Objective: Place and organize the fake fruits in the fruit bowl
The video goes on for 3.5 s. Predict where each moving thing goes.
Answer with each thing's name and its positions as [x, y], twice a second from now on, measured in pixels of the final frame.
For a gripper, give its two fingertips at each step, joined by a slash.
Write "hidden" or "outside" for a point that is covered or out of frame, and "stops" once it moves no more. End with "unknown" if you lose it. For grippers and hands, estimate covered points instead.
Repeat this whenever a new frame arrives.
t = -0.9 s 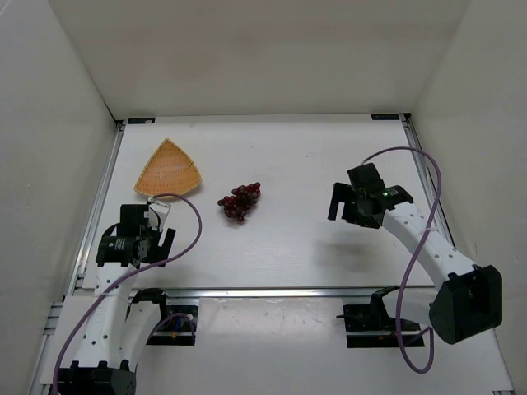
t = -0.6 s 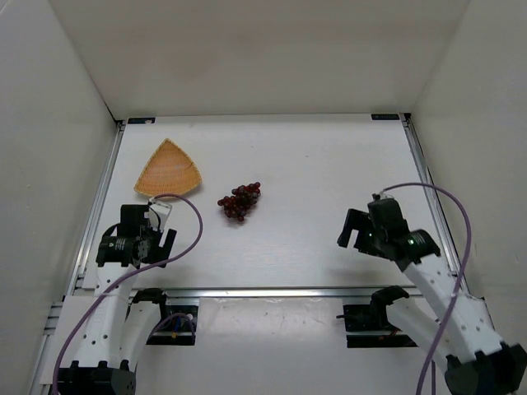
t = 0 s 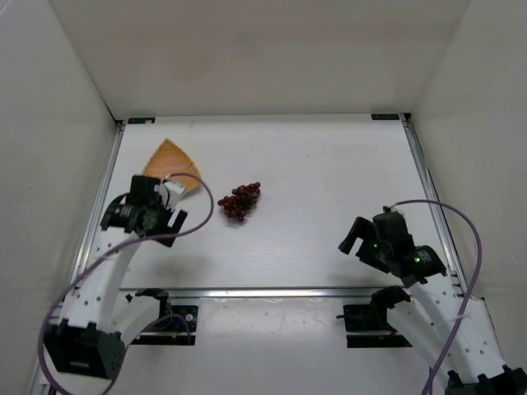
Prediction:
dark red grape bunch: [240, 202] [238, 202] [234, 204] [209, 189] [161, 172] [171, 174] stops
robot's left gripper: [143, 223]/[171, 238] [246, 178]/[261, 197] [239, 196]/[244, 202] [206, 159]/[213, 163] [162, 157]/[180, 162] [132, 131]/[162, 135] [102, 247]/[134, 244] [104, 246]/[136, 241]
robot's right gripper: [340, 246]/[366, 258] [341, 231]/[368, 242] [342, 229]/[369, 240] [298, 166]/[324, 168] [272, 185]/[297, 186] [278, 186]/[304, 187] [310, 207]/[337, 210] [310, 208]/[337, 211]

